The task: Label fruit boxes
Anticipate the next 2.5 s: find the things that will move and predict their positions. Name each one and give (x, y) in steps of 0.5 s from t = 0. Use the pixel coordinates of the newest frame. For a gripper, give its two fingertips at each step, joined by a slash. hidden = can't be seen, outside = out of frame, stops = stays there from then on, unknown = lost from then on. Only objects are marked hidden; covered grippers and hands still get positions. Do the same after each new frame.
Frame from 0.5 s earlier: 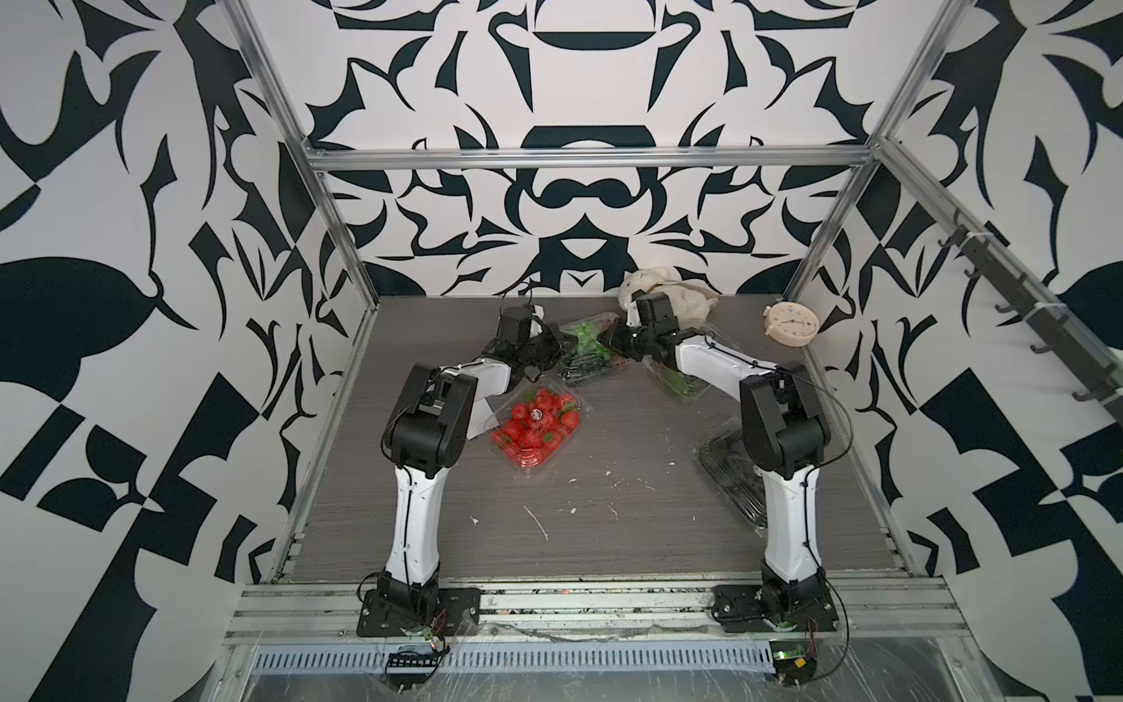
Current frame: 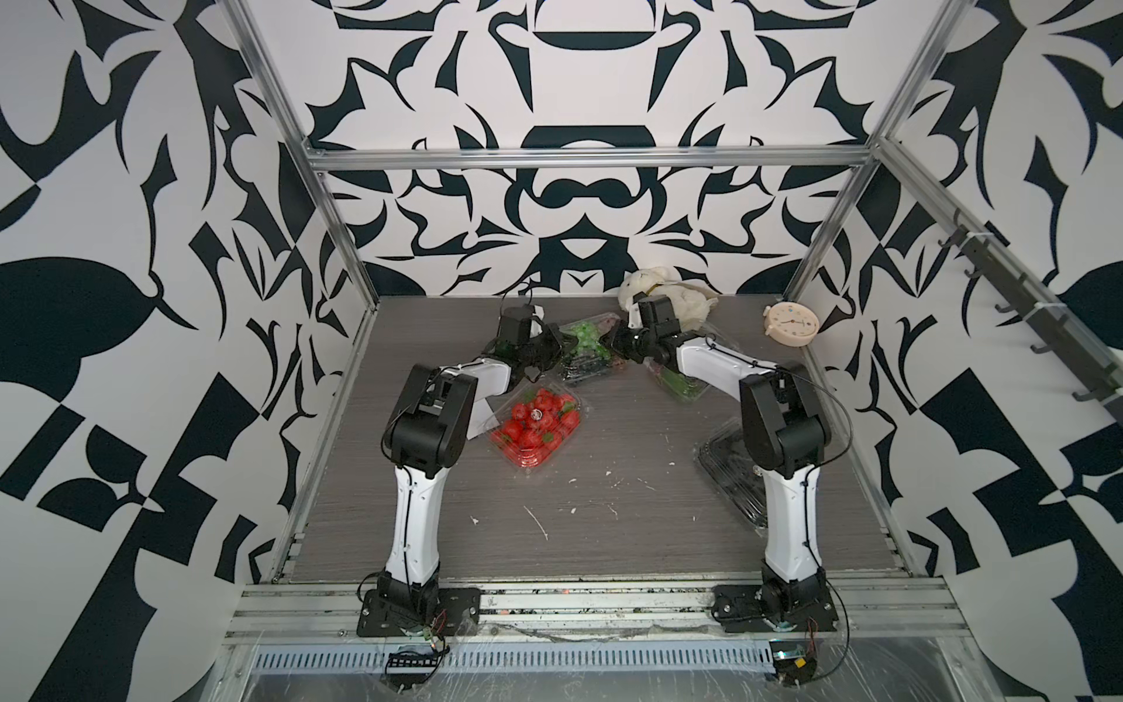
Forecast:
robot's left gripper: (576, 340)/(576, 340) (569, 334)/(574, 330) (459, 318)/(498, 299) (385, 404)/(427, 389) (391, 409)/(433, 395) (394, 402)/(437, 390)
robot's right gripper: (602, 339)/(604, 340) (621, 337)/(625, 339) (688, 332)/(730, 339) (734, 395)/(779, 403) (724, 386)/(769, 393) (713, 386)/(756, 388)

